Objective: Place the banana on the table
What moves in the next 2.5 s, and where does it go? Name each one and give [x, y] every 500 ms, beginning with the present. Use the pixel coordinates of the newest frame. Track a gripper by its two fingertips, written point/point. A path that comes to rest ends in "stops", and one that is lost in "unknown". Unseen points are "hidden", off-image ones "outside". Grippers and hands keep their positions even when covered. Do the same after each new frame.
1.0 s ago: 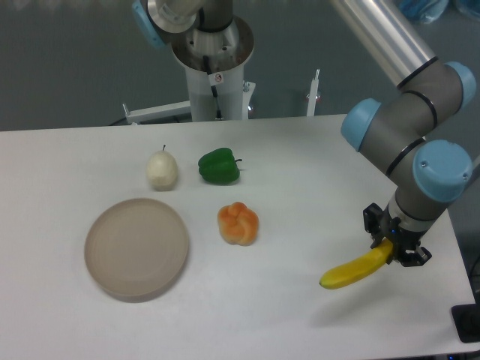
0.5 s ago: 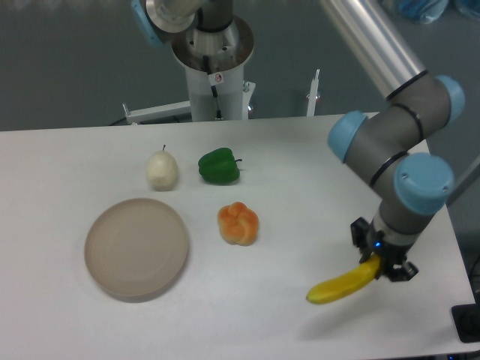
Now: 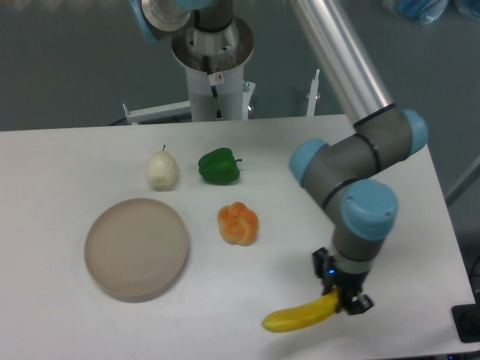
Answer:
yellow banana: [301, 314] [250, 317] [235, 309] stops
black robot gripper: [328, 293]/[342, 309] [280, 299]/[293, 316] [265, 291]/[277, 309] [262, 283]/[279, 308] [265, 272]/[290, 311] [299, 251]/[332, 291]

